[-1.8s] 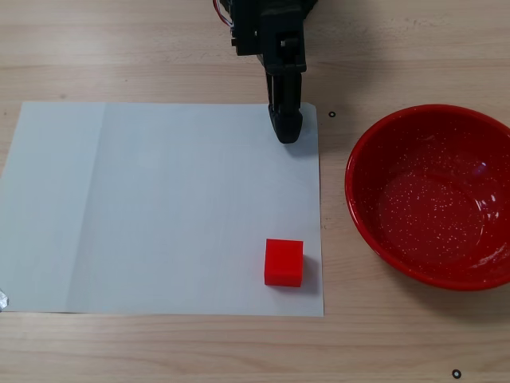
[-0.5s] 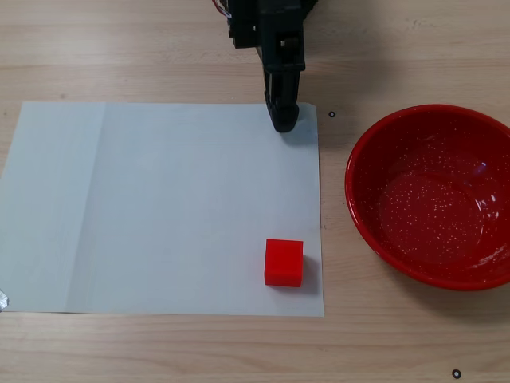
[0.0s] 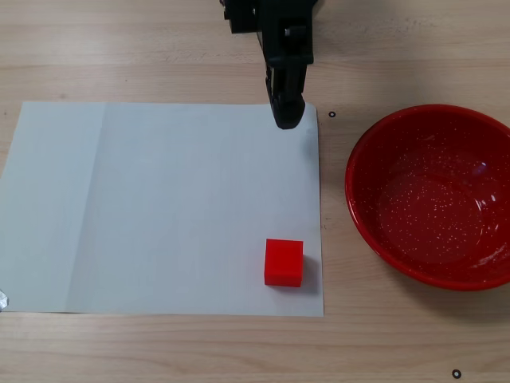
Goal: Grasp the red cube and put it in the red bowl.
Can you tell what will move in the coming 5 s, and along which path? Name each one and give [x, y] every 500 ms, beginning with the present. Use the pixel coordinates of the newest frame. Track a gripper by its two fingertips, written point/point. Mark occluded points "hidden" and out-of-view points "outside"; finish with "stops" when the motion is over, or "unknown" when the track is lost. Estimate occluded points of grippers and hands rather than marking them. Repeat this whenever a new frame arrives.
red cube: [284, 263] [284, 263] [284, 263] [284, 263] [284, 263] [284, 263] [284, 263] [284, 265] [285, 268] [284, 267] [285, 235]
black gripper: [287, 124]/[288, 128] [285, 147]/[287, 151] [288, 185]/[291, 191] [290, 213]/[296, 255] [291, 228]/[298, 285] [291, 240]/[300, 307] [292, 251]/[302, 329] [291, 255]/[300, 324] [290, 256]/[297, 311] [289, 254]/[295, 301] [290, 220]/[296, 269]

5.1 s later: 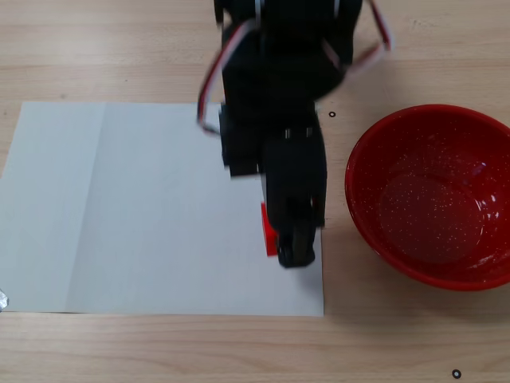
red cube: [285, 227] [285, 174] [364, 158] [450, 153] [473, 172] [463, 230] [449, 229] stops
black gripper: [291, 212]/[296, 261] [292, 158]/[298, 208] [356, 140]/[387, 189] [429, 138]/[476, 181] [448, 152]/[494, 196] [458, 161]/[504, 197] [462, 171]/[479, 188] [449, 143]/[460, 149] [337, 130]/[341, 134] [297, 124]/[299, 127] [287, 140]/[289, 143]

